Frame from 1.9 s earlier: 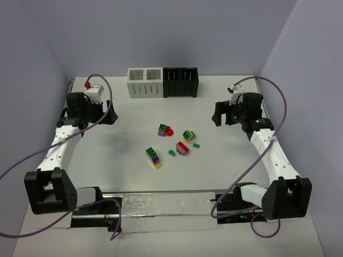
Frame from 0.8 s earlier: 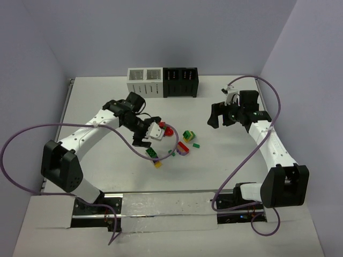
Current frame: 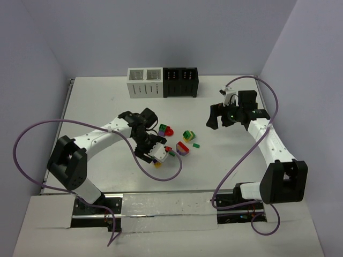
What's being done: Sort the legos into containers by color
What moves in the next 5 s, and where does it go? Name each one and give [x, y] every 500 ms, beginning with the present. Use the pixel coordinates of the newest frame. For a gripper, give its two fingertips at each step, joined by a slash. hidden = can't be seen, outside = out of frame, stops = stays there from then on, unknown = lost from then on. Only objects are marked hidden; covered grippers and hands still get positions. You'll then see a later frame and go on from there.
long green brick: [152, 153] hidden hidden hidden [163, 139] stops
purple oval brick: [153, 157] hidden hidden [163, 142] [168, 141] [170, 141] [171, 142] stops
long yellow plate: [154, 160] [154, 160] [154, 160] [161, 148] [171, 145] [174, 145] [175, 147] stops
robot's left gripper: [156, 149]/[147, 160] [156, 151]/[149, 160] [155, 154]/[150, 160] [158, 149]/[154, 155] [166, 136]/[166, 142] [168, 133]/[168, 138] [169, 135]/[169, 140] [169, 136]/[169, 141] stops
robot's right gripper: [207, 124]/[221, 120] [206, 124]/[220, 120] [206, 125]/[220, 120] [202, 124]/[214, 118] [180, 135]/[185, 121] [174, 145]/[177, 131] [173, 143]/[175, 135] [171, 144]/[172, 135] [171, 144]/[172, 138] stops

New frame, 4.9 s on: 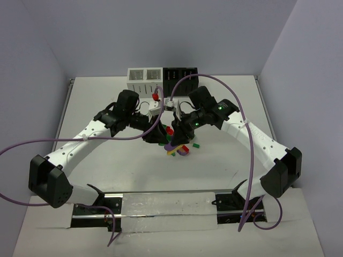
long green brick: [165, 140] [165, 140] [156, 131] [141, 97] [134, 73] [134, 70] hidden hidden hidden hidden hidden
purple oval brick: [171, 144] [171, 144] [173, 144] [179, 137] [185, 123] [186, 111] [184, 103] [184, 98] [180, 97] [176, 98] [175, 100]
long yellow plate: [175, 150] [175, 150] [176, 150] [182, 143] [188, 130] [188, 118] [186, 110] [185, 105] [181, 104] [177, 106] [176, 107]
robot's left gripper: [169, 137]/[168, 142] [169, 138]/[168, 143] [160, 129]/[161, 133] [138, 89]/[142, 92] [130, 70]/[136, 71] [132, 67]/[137, 68] [131, 70]/[140, 71] [136, 63]/[144, 68] [147, 94]/[151, 103] [159, 104]/[161, 113] [162, 101]/[165, 110]
robot's right gripper: [171, 144]/[172, 139] [171, 145]/[172, 139] [173, 144]/[174, 138] [178, 141]/[180, 136] [187, 122]/[191, 118] [186, 110]/[191, 107] [184, 104]/[189, 101] [183, 93]/[187, 92] [180, 95]/[182, 95] [179, 97]/[179, 98] [177, 98]/[177, 101]

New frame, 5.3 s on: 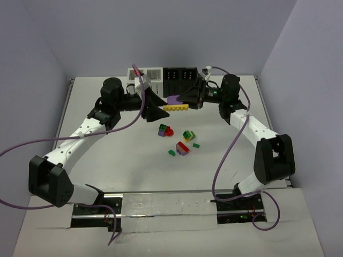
purple oval brick: [175, 101] [174, 101] [178, 99] [197, 85] [207, 85] [206, 86] [203, 87] [199, 88] [177, 74] [170, 77] hidden
long yellow plate: [176, 108] [177, 109] [175, 108] [164, 88] hidden hidden hidden hidden [152, 77] stops
robot's left gripper: [167, 104]/[170, 114] [170, 110]/[171, 112] [170, 116]/[170, 117] [152, 76]/[153, 78] [140, 77]/[142, 78] [144, 76]/[145, 77] [147, 78]/[149, 79] [145, 71]/[152, 78] [109, 58]/[128, 61] [99, 79]/[117, 79] [100, 82]/[118, 81]
robot's right gripper: [176, 99]/[177, 103] [175, 100]/[175, 104] [178, 97]/[178, 101] [197, 84]/[201, 87] [206, 84]/[212, 85] [205, 85]/[211, 86] [203, 87]/[209, 87] [198, 86]/[204, 86] [176, 73]/[183, 71] [168, 75]/[174, 73] [167, 74]/[173, 72]

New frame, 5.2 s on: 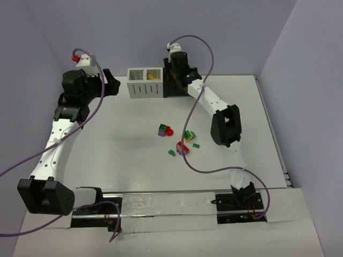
square green brick: [162, 128] [162, 128] [162, 128] hidden hidden hidden hidden hidden [150, 107] [155, 122] [155, 122]
flat purple piece: [162, 132] [162, 132] [162, 132] [162, 132] [162, 132] [162, 132] [162, 132] [157, 118] [153, 109] [159, 126] [159, 126]
robot's left gripper: [101, 83]/[119, 82] [102, 83]/[119, 82] [102, 85]/[120, 84] [131, 100]/[146, 104] [156, 127]/[170, 133] [156, 126]/[168, 130] [156, 125]/[165, 128] [158, 127]/[163, 129] [148, 102]/[152, 104] [155, 122]/[155, 126] [156, 122]/[155, 126]
robot's right gripper: [167, 72]/[173, 71] [167, 72]/[175, 70] [163, 71]/[178, 68] [178, 64]/[196, 61] [208, 97]/[226, 96] [208, 95]/[226, 96] [208, 96]/[226, 96] [206, 96]/[223, 96] [185, 107]/[196, 101] [167, 124]/[168, 112] [160, 129]/[162, 119]

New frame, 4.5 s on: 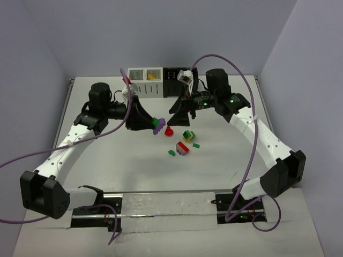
square green brick: [155, 122] [155, 122] [156, 122] [150, 114] [132, 89] [126, 74] hidden hidden hidden hidden hidden
flat purple piece: [159, 126] [159, 126] [159, 127] [160, 127] [168, 122] [174, 114] [179, 110] [181, 107] [182, 96] [175, 75] hidden
robot's left gripper: [155, 122]/[155, 126] [156, 122]/[155, 126] [156, 122]/[156, 126] [154, 119]/[154, 123] [127, 81]/[130, 84] [122, 73]/[127, 74] [131, 70]/[136, 71] [129, 74]/[136, 74] [123, 62]/[138, 63] [100, 65]/[118, 66] [104, 88]/[121, 89]
robot's right gripper: [167, 124]/[168, 112] [160, 129]/[162, 119] [158, 128]/[160, 121] [159, 127]/[160, 122] [166, 129]/[168, 124] [174, 114]/[178, 110] [181, 107]/[185, 104] [182, 106]/[186, 103] [183, 99]/[188, 96] [177, 70]/[183, 69] [169, 68]/[175, 67]

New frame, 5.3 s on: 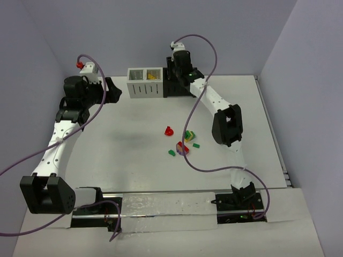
round red piece: [169, 131] [169, 131] [169, 131] [169, 131] [169, 131] [170, 121] [179, 73] [184, 73] [186, 67] hidden hidden
robot's left gripper: [104, 91]/[121, 91] [107, 94]/[123, 94] [138, 108]/[151, 113] [158, 127]/[169, 130] [164, 130]/[171, 132] [168, 124]/[170, 125] [177, 65]/[179, 66] [180, 72]/[182, 73] [184, 64]/[186, 65] [184, 64]/[190, 67] [182, 63]/[191, 68]
robot's right gripper: [169, 72]/[175, 70] [164, 74]/[178, 72] [172, 58]/[190, 56] [208, 87]/[227, 87] [211, 90]/[229, 90] [212, 90]/[230, 90] [214, 91]/[232, 91] [215, 93]/[234, 94] [215, 93]/[233, 95] [215, 95]/[233, 96] [213, 96]/[231, 97]

